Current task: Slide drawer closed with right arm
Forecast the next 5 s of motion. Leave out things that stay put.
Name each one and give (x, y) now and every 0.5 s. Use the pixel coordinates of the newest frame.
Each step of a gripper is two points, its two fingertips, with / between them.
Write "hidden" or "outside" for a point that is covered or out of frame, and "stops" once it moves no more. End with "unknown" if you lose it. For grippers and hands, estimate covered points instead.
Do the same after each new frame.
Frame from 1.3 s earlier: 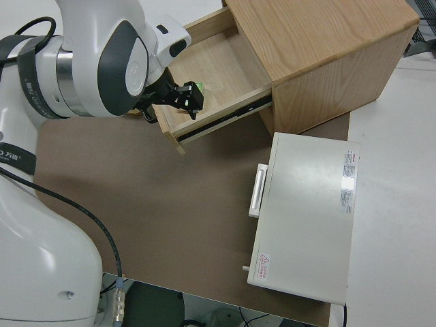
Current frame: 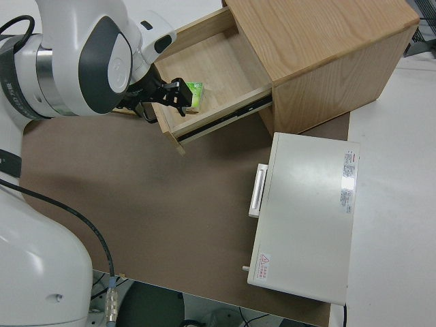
green tissue pack: (191, 97) (191, 97) (191, 97) (191, 97) (191, 97) (191, 97) (191, 97) (191, 97) (191, 97) (192, 96) (201, 92)
robot's right gripper: (183, 113)/(144, 114) (177, 113)/(142, 113) (149, 116)/(148, 116) (127, 120)/(126, 120) (113, 128)/(112, 128) (113, 129)/(113, 129) (119, 132)/(118, 132) (127, 134)/(127, 134) (142, 127)/(142, 127) (145, 120)/(145, 119) (156, 110)/(156, 110)

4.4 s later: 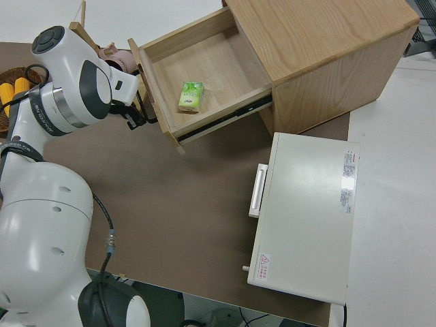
wooden drawer with black handle: (200, 81) (205, 79) (214, 75) (226, 69) (238, 63) (248, 59) stops
green tissue pack: (191, 97) (199, 93) (216, 85) hidden hidden hidden hidden hidden hidden hidden hidden
robot's right gripper: (144, 122)/(144, 122) (153, 112)/(153, 112) (171, 102)/(171, 102) (193, 96)/(193, 96) (224, 89)/(224, 89) (243, 86)/(243, 86) (242, 84)/(242, 83) (218, 76)/(218, 75) (201, 87)/(187, 79) (193, 93)/(161, 86) (183, 99)/(149, 92)

